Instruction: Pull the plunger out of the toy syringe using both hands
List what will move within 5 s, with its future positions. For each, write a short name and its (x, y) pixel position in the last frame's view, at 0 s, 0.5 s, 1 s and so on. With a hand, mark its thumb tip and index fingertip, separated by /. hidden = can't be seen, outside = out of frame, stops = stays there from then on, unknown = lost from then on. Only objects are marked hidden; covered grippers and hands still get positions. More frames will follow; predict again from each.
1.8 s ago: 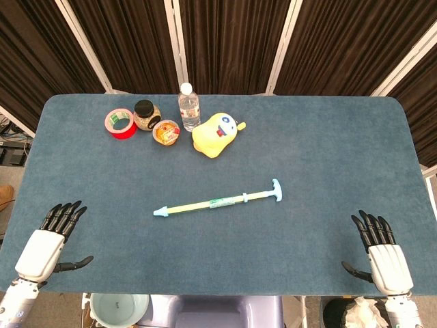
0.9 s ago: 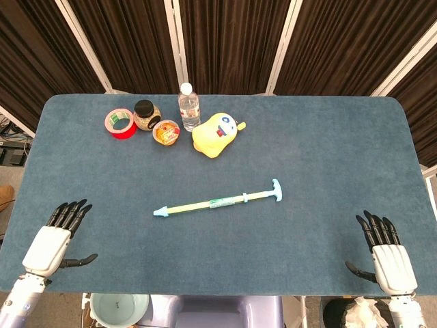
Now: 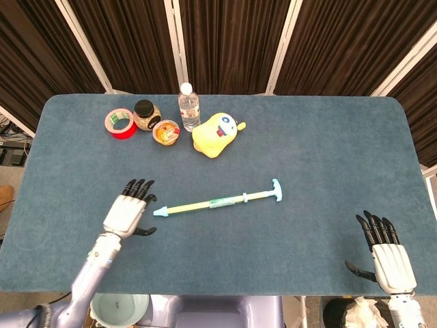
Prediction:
blue and yellow toy syringe: (220, 202) (220, 202) (220, 202) (217, 197) (225, 208) (234, 225) (237, 231) (239, 232) (242, 229) (246, 228) (248, 229)
left robot hand: (156, 228)/(156, 200) (172, 222)/(171, 197) (178, 220)/(176, 198) (180, 222)/(177, 203) (188, 233)/(187, 213) (193, 243)/(196, 222) (195, 245)/(200, 223) (196, 245)/(202, 223) (199, 241)/(204, 219) (203, 240)/(209, 218) (205, 241)/(210, 218)
right robot hand: (345, 261)/(356, 215) (345, 261)/(357, 215) (345, 261)/(357, 215) (345, 261)/(358, 215) (345, 260)/(358, 215) (345, 260)/(354, 218) (332, 257)/(337, 224) (310, 247)/(315, 218) (294, 242)/(300, 215) (287, 238)/(292, 216) (285, 234)/(291, 217)

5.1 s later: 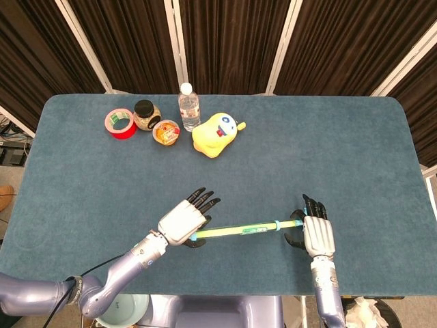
blue and yellow toy syringe: (248, 229) (250, 229) (250, 230) (250, 226) (253, 217) (258, 213) (261, 210) (263, 210) (264, 208) (265, 212) (265, 216)
left robot hand: (206, 241)/(210, 218) (207, 241)/(212, 218) (207, 241)/(211, 217) (203, 238)/(207, 214) (196, 232)/(198, 207) (187, 230)/(188, 205) (182, 230)/(182, 206) (178, 232)/(178, 207) (174, 232)/(174, 207) (167, 235)/(180, 197) (144, 245)/(154, 198)
right robot hand: (285, 234)/(291, 217) (286, 231)/(292, 218) (287, 230)/(293, 219) (292, 226)/(297, 217) (309, 215)/(314, 206) (326, 209)/(332, 199) (338, 205)/(344, 195) (346, 203)/(353, 193) (351, 202)/(358, 192) (353, 205)/(368, 177) (347, 226)/(361, 186)

